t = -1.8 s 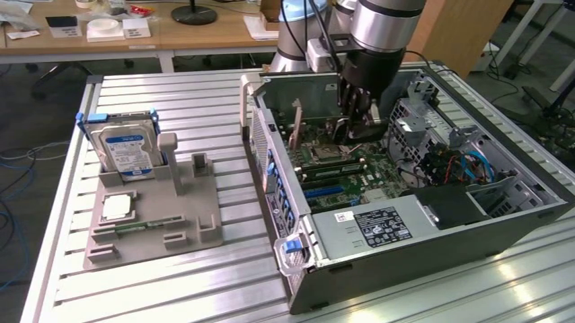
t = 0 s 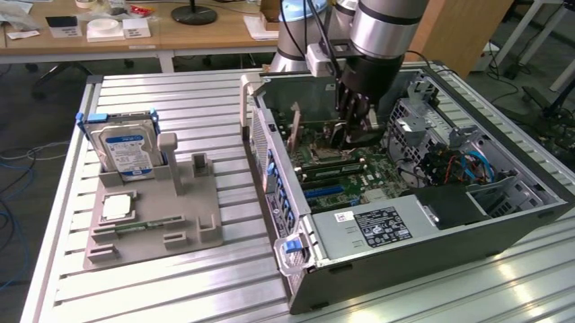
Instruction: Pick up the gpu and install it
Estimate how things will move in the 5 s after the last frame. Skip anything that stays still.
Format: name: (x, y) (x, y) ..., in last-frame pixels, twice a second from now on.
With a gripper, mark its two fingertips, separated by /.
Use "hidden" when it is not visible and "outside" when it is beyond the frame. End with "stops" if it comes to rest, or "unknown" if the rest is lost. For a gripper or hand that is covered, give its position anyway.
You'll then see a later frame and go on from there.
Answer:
graphics card: (340, 133) (340, 135) (340, 137) (340, 138) (341, 140) (341, 142) (341, 144) stops
gripper: (341, 140)/(345, 148) (342, 142)/(345, 150) (342, 145)/(346, 153) (341, 146)/(345, 154) (341, 147)/(345, 155) (341, 149)/(345, 157) (341, 150)/(345, 158) (340, 152)/(344, 160) stops

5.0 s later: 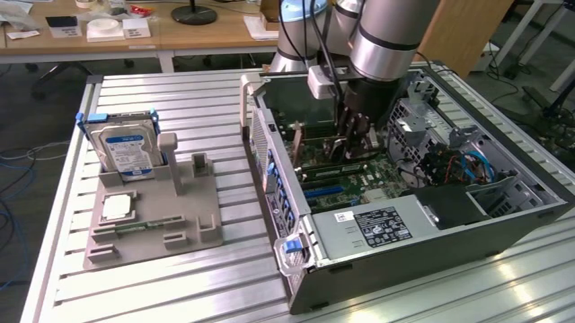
graphics card: (341, 148) (339, 152) (338, 154) (337, 156) (337, 156) (337, 157) (337, 158) (336, 160) (335, 163) (333, 166) (331, 169)
gripper: (340, 155)/(344, 163) (340, 158)/(344, 166) (339, 162)/(343, 170) (339, 162)/(342, 170) (339, 162)/(342, 170) (339, 162)/(342, 170) (338, 164)/(342, 172) (339, 166)/(342, 174) (338, 168)/(341, 177) (337, 172)/(340, 180) (335, 175)/(338, 183)

